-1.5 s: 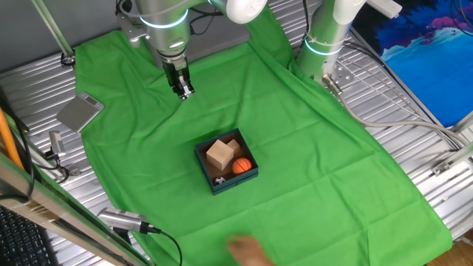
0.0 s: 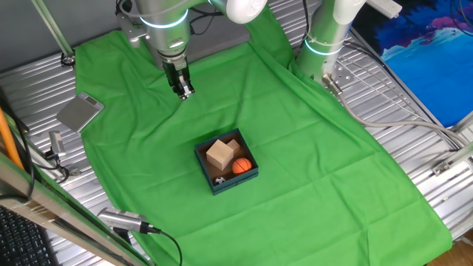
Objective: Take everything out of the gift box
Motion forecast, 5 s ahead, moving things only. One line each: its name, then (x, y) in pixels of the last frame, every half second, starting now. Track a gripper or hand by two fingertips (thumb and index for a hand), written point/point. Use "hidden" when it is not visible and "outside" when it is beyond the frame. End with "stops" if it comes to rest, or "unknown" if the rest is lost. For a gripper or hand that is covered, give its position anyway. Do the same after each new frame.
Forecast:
white push-button box: hidden hidden hidden hidden hidden hidden hidden (432, 36) (419, 48) (417, 52) (417, 52)
yellow push-button box: hidden hidden hidden hidden hidden hidden hidden (464, 9) (463, 21) (455, 38) (455, 38)
human hand: outside outside outside outside outside outside outside (433, 50)/(431, 28) (437, 52)/(433, 32) (462, 25)/(451, 18) (447, 26)/(432, 25)

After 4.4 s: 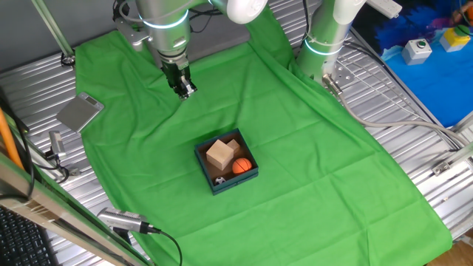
human hand: (466, 25)/(455, 16) (447, 24)/(432, 24) (445, 31)/(431, 28) (443, 38)/(429, 33) (443, 33)/(428, 30) (435, 32)/(420, 26) (423, 33)/(410, 22) outside outside outside outside
gripper: (183, 98)/(183, 98) (183, 98)/(183, 98) (183, 98)/(183, 98) (183, 98)/(183, 98) (183, 98)/(183, 98) (184, 98)/(184, 98) (192, 105)/(192, 105) (203, 118)/(203, 118) (209, 132)/(209, 132) stops

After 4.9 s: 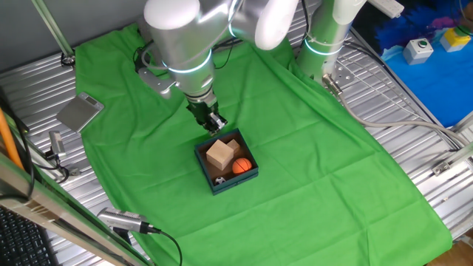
gripper: (212, 132)/(212, 132) (212, 133)/(212, 133) (212, 133)/(212, 133) (213, 137)/(213, 137) (222, 143)/(218, 140) (227, 149)/(211, 140) (233, 155)/(207, 140) (231, 157)/(209, 145) stops

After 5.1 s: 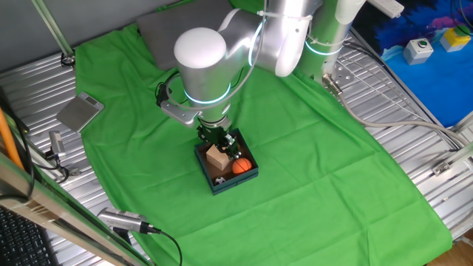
large wooden cube: (220, 154) (219, 154) (219, 154) (219, 154) (219, 155) (218, 155) (218, 155) (219, 152) (220, 148) (218, 135) (209, 123)
gripper: (231, 157)/(209, 144) (231, 151)/(209, 139) (230, 152)/(208, 141) (230, 154)/(209, 142) (230, 156)/(209, 144) (229, 158)/(208, 146) (229, 159)/(208, 147) (226, 157)/(210, 147) (228, 151)/(212, 142) (227, 137)/(211, 128) (214, 120)/(198, 113)

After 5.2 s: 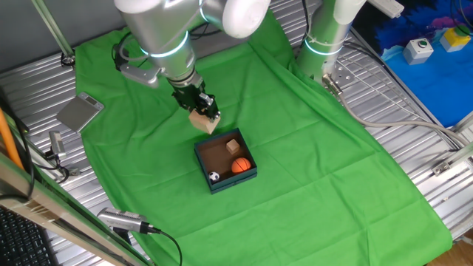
large wooden cube: (205, 120) (203, 120) (198, 116) (192, 112) (188, 109) (185, 106) (182, 104) (180, 100) (178, 97) (176, 101) (175, 104)
gripper: (211, 119)/(195, 113) (211, 119)/(194, 113) (210, 120)/(194, 112) (202, 115)/(186, 106) (192, 106)/(176, 100) (190, 105)/(173, 100) (190, 105)/(173, 99) (186, 101)/(171, 94) (184, 96)/(168, 90) (183, 101)/(167, 95) (181, 105)/(165, 99)

